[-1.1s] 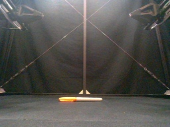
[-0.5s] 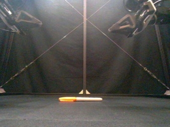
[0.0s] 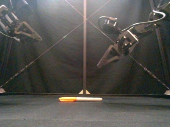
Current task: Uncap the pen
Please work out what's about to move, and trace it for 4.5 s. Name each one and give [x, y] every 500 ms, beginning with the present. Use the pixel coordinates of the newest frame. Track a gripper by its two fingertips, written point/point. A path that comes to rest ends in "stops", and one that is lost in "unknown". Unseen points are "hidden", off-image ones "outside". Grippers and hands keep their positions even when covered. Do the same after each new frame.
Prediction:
white marker pen body: [84, 99] [84, 99] [84, 99] [84, 97] [84, 91] [74, 69] [71, 64] [68, 59] [70, 58] [77, 56]
orange pen cap: [67, 99] [67, 99] [67, 99] [68, 97] [68, 92] [59, 67] [56, 62] [53, 56] [49, 54] [42, 51]
robot's left gripper: [38, 39]/[35, 35] [40, 48]/[33, 39] [41, 61]/[34, 54] [42, 63]/[35, 56] [44, 61]/[38, 55] [48, 58]/[44, 51] [50, 56]/[46, 49] [50, 56]/[47, 50] [47, 54]/[45, 50] [39, 50]/[37, 46]
robot's right gripper: [100, 60]/[100, 60] [94, 76]/[93, 77] [92, 85]/[91, 86] [93, 93]/[91, 92] [91, 85]/[90, 85] [81, 63]/[81, 65] [76, 56]/[76, 58] [75, 53]/[75, 54] [77, 54]/[77, 55] [84, 52]/[83, 54]

